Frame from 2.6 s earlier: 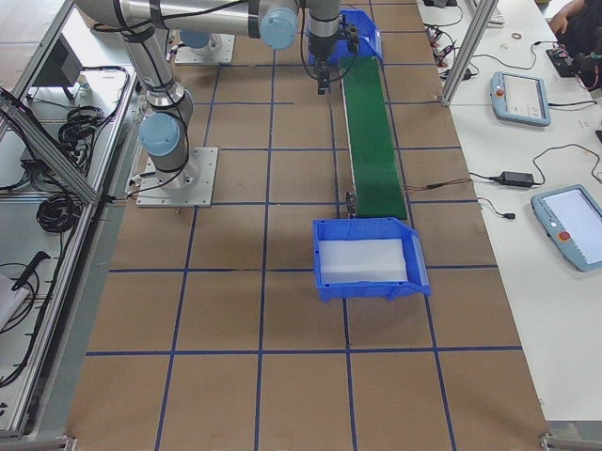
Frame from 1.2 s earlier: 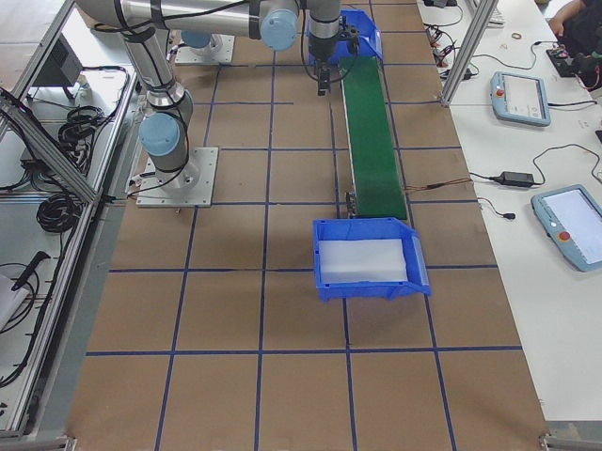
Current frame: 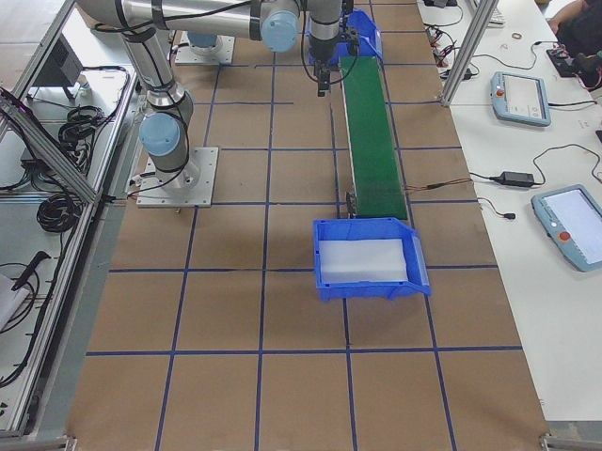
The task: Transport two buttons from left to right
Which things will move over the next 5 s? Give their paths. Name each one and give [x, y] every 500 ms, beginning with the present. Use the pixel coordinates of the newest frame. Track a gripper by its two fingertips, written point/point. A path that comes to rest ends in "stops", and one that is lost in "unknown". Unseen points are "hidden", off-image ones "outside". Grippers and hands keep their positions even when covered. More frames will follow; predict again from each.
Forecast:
robot's left gripper: [332, 15]/[344, 23] [323, 28]/[334, 37] [328, 27]/[338, 38] [329, 34]/[336, 42] [336, 31]/[338, 35] [343, 13]/[345, 16] [347, 26]/[347, 30] [350, 41]/[350, 45] [357, 47]/[358, 51] [362, 52]/[363, 55] [359, 55]/[360, 60]
robot's right gripper: [317, 76]/[321, 95] [316, 77]/[320, 97] [316, 77]/[320, 97] [316, 77]/[320, 96] [316, 77]/[320, 96] [316, 77]/[320, 96] [316, 77]/[320, 96] [317, 79]/[321, 98] [317, 79]/[320, 98] [316, 74]/[315, 93] [313, 67]/[311, 86]

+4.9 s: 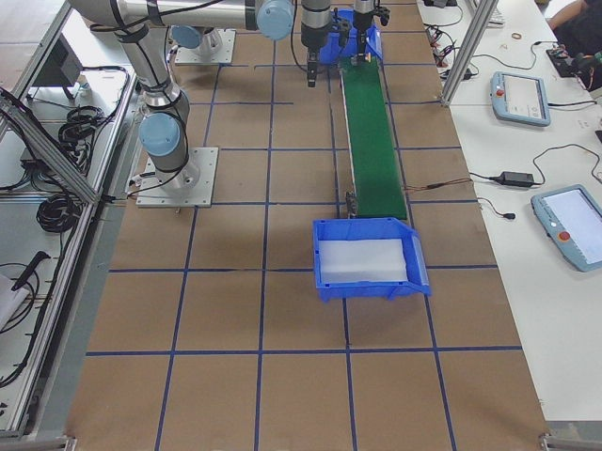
yellow-capped push button: [361, 60] [362, 63] [363, 66] [363, 68] [363, 71] [364, 73] [364, 76] [364, 78] [365, 80] [365, 82] [366, 85]
robot's left gripper: [359, 55]/[360, 60] [359, 40]/[360, 49] [361, 15]/[365, 24] [359, 27]/[366, 36] [356, 30]/[365, 38] [352, 34]/[363, 41] [348, 42]/[358, 48] [349, 46]/[357, 50] [354, 45]/[358, 47] [354, 22]/[358, 25] [357, 29]/[360, 33]

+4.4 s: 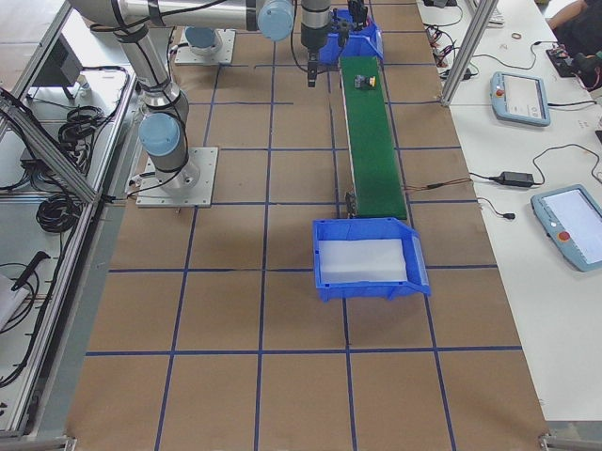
yellow-capped push button: [365, 82] [366, 84] [366, 87] [367, 89] [367, 91] [367, 93] [367, 96] [368, 98] [368, 101] stops
red-capped push button: hidden hidden hidden hidden [359, 58] [360, 60] [360, 62] [360, 64] [360, 67] stops
robot's left gripper: [355, 27]/[359, 30] [357, 26]/[360, 30] [356, 48]/[357, 53] [355, 57]/[354, 63] [355, 57]/[355, 62] [355, 56]/[354, 62] [350, 24]/[351, 34] outside outside outside outside
robot's right gripper: [313, 68]/[312, 86] [313, 68]/[311, 86] [313, 68]/[311, 87] [313, 69]/[312, 87] [314, 70]/[314, 88] [316, 73]/[317, 92] [317, 72]/[318, 91] [316, 72]/[317, 91] [317, 72]/[318, 90] [317, 71]/[318, 90] [323, 72]/[325, 90]

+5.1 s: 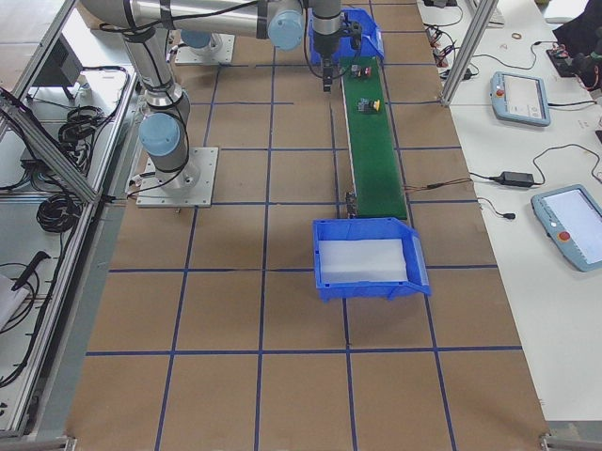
yellow-capped push button: [369, 105] [369, 108] [370, 111] [370, 113] [371, 115] [371, 117] [372, 120] [372, 122] [372, 125] [372, 125] [370, 116]
robot's right gripper: [326, 72]/[328, 91] [350, 80]/[352, 99] [361, 83]/[364, 102] [368, 80]/[370, 100] [373, 86]/[376, 105] [375, 98]/[378, 117] [374, 103]/[377, 122] [374, 110]/[377, 128] [374, 114]/[376, 132] [375, 117]/[376, 131] [375, 116]/[376, 123]

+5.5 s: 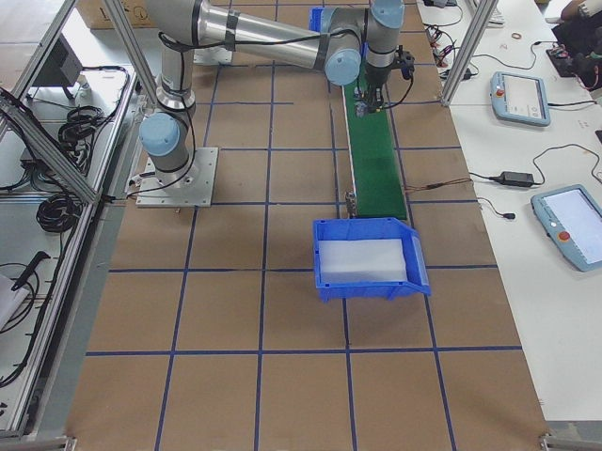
yellow-capped push button: [368, 108] [371, 164] [374, 221] [375, 250] [374, 256] [373, 262] stops
red-capped push button: [364, 93] [365, 95] [366, 98] [366, 100] [366, 102] [366, 104] [367, 107] hidden hidden hidden [369, 119]
robot's right gripper: [371, 105]/[372, 112] [374, 173]/[377, 182] [378, 228]/[382, 238] [376, 241]/[380, 251] [368, 250]/[372, 261] [369, 248]/[376, 271] [369, 220]/[376, 248] [371, 168]/[376, 193] [359, 129]/[360, 151] [358, 104]/[359, 123] [355, 103]/[355, 122]

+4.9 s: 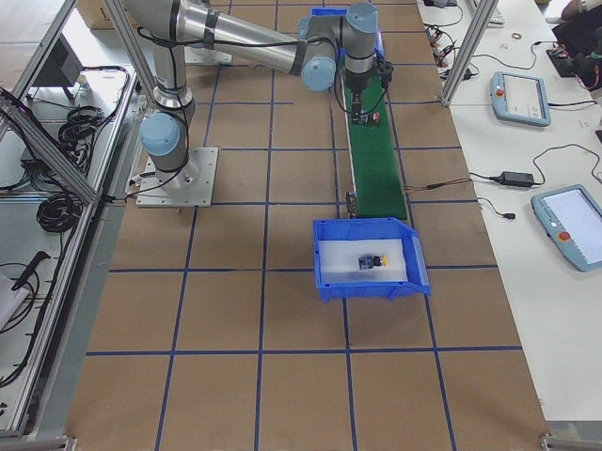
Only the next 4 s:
red-capped push button: [369, 118] [369, 121] [370, 124] [370, 126] [370, 128] [371, 130] [370, 128] [369, 125] [368, 122]
robot's right gripper: [355, 103]/[355, 122] [359, 104]/[358, 123] [363, 111]/[363, 129] [364, 112]/[363, 131] [365, 116]/[364, 134] [370, 119]/[369, 138] [372, 122]/[372, 141] [371, 127]/[371, 138] [367, 120]/[368, 129]

